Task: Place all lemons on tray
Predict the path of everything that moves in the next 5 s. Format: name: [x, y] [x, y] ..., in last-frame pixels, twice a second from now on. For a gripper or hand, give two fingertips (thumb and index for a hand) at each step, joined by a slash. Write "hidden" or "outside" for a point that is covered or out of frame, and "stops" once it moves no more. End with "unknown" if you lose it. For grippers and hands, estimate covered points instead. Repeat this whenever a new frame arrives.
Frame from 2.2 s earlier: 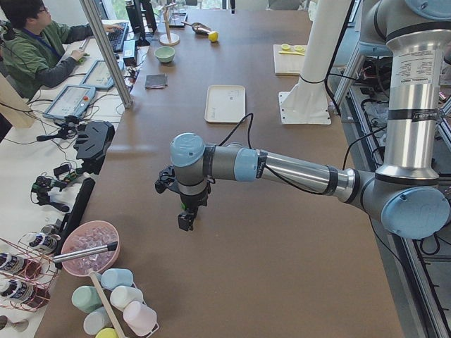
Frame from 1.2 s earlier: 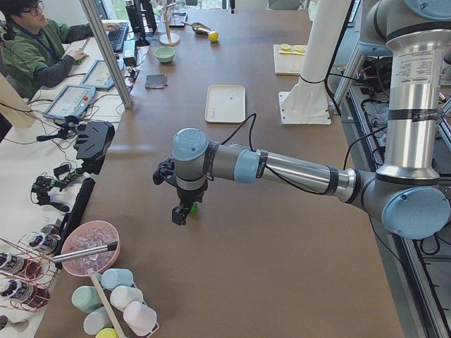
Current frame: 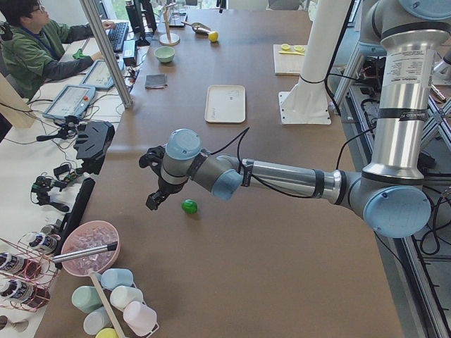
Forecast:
green lemon: [190, 206] [190, 206] [190, 206] [190, 206] [190, 206] [190, 197] [191, 172] [198, 150] [208, 129] [217, 110] hidden
robot's left gripper: [155, 207]/[175, 192] [163, 212]/[179, 197] [171, 210]/[185, 195] [178, 210]/[191, 194] [183, 212]/[195, 197] [185, 209]/[192, 202] [181, 184]/[187, 176] [197, 140]/[200, 131] [211, 115]/[213, 107] [216, 114]/[218, 103] [213, 114]/[218, 100]
robot's right gripper: [221, 14]/[218, 7] [218, 22]/[216, 16] stops

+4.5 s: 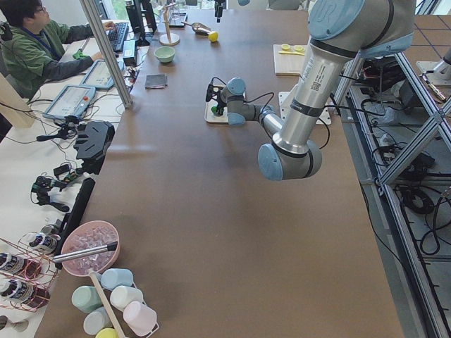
yellow lemon: [213, 36] [213, 36] [213, 36] [213, 36] [213, 36] [213, 36] [213, 36] [213, 36] [213, 43] [214, 49] [214, 57]
hand on the right: [110, 29]/[115, 26] [110, 29]/[116, 26] [111, 29]/[117, 26] [113, 30]/[120, 27] [111, 29]/[119, 25] [107, 26]/[112, 23] [80, 19]/[80, 16] [51, 13]/[44, 8] stops
robot's left gripper: [215, 113]/[217, 104] [214, 114]/[218, 100] [197, 130]/[205, 114] [191, 142]/[201, 126] stops
robot's right gripper: [219, 23]/[217, 17] [218, 23]/[216, 17] [221, 24]/[217, 17] [222, 25]/[215, 18] [220, 31]/[211, 25] [220, 35]/[211, 29] [220, 36]/[211, 30] [220, 39]/[211, 33] [217, 40]/[211, 35] [214, 42]/[210, 37] [216, 64]/[216, 59]

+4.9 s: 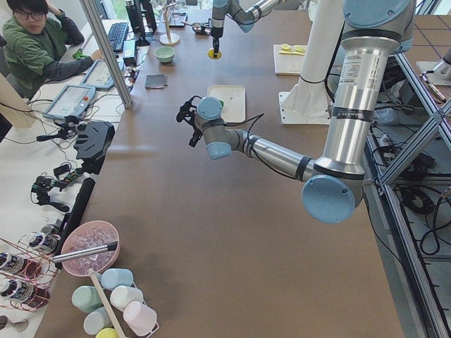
yellow lemon: [214, 54] [215, 67] [216, 79] [217, 90] stops
hand on the left: [100, 51]/[106, 53] [94, 44]/[100, 46] [88, 37]/[93, 40] [82, 33]/[88, 36] [82, 50]/[89, 54] [73, 46]/[80, 48] [64, 42]/[70, 41] [57, 39]/[62, 36] [62, 51]/[68, 50] [67, 62]/[74, 62] [61, 43]/[68, 47]
hand on the right: [49, 11]/[44, 4] [49, 12]/[44, 6] [48, 13]/[44, 7] [48, 15]/[44, 8] [47, 15]/[44, 8] [46, 16]/[42, 10] [46, 17]/[41, 12] [47, 19]/[40, 15] [55, 39]/[53, 36] [62, 58]/[65, 56] outside
robot's left gripper: [194, 143]/[203, 127] [194, 142]/[204, 126] [194, 142]/[204, 126] [194, 145]/[204, 129] [182, 165]/[195, 150] [167, 194]/[184, 177] [186, 233]/[202, 211] [200, 254]/[214, 230] [200, 249]/[210, 224] [197, 237]/[208, 213] [199, 238]/[210, 214]
robot's right gripper: [215, 58]/[214, 53] [222, 84]/[223, 79] [221, 88]/[223, 80] [213, 68]/[213, 60] [209, 40]/[206, 32] [218, 14]/[213, 6] [232, 6]/outside [237, 7]/[235, 1] [238, 3]/outside stops

